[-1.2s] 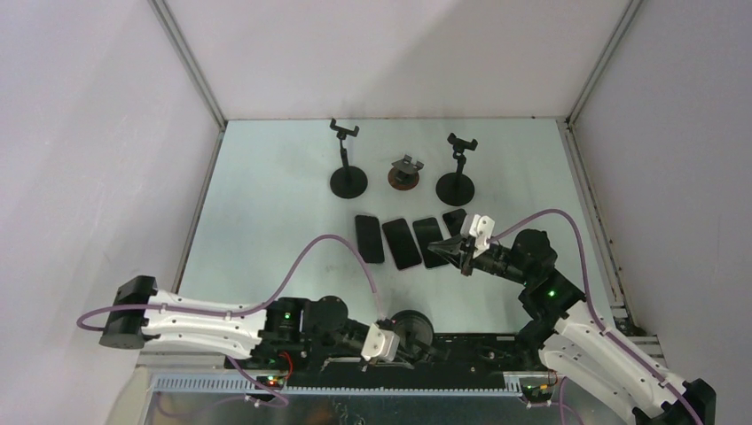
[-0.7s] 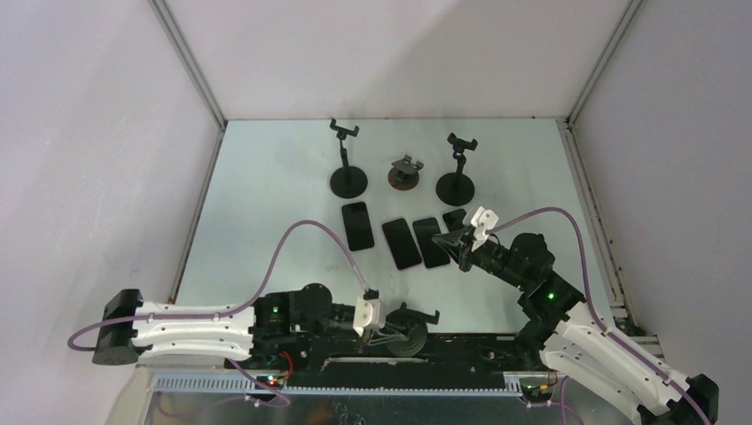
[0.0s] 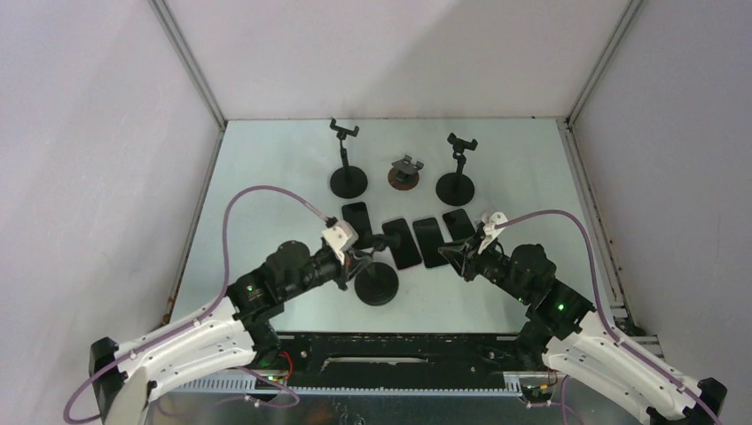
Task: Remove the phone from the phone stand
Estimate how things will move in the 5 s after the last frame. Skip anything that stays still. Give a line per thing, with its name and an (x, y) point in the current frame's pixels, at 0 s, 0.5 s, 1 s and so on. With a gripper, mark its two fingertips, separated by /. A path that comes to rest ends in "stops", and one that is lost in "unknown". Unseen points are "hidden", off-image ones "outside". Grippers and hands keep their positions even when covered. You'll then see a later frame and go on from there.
black phone stand with round base: (376, 274) (331, 227) (303, 204) stops
black smartphone: (357, 225) (357, 225) (357, 225) (357, 225) (357, 225) (357, 225) (357, 225) (357, 225) (357, 226) (360, 236) (371, 250)
robot's left gripper: (372, 256)/(372, 256) (318, 198)/(318, 198) (292, 180)/(292, 180) (264, 172)/(296, 169) (271, 203)/(301, 192) (325, 225)/(357, 219) (340, 221)/(371, 218) (343, 226)/(373, 224) (348, 225)/(370, 222) (343, 237)/(365, 233) (365, 249)/(388, 245)
robot's right gripper: (439, 247)/(442, 245) (438, 255)/(442, 252) (433, 264)/(439, 260) (422, 271)/(448, 256) (425, 261)/(457, 255) (438, 265)/(472, 261) (441, 268)/(475, 264) (443, 269)/(477, 265) (447, 270)/(481, 266) stops

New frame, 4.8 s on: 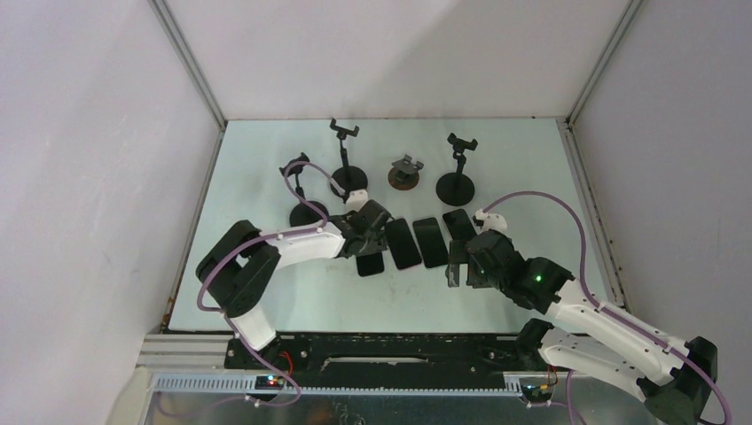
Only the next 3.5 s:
robot's left gripper: (358, 248)/(380, 244) (366, 246)/(393, 241) (365, 247)/(391, 242) (360, 250)/(387, 243) (353, 254)/(380, 247) (331, 257)/(361, 253) (287, 228)/(324, 229) (233, 238)/(273, 234)
robot's right gripper: (447, 272)/(482, 269) (449, 274)/(483, 272) (449, 274)/(483, 272) (448, 275)/(482, 273) (448, 275)/(482, 273) (448, 275)/(482, 273) (461, 261)/(494, 261) (491, 244)/(526, 245)

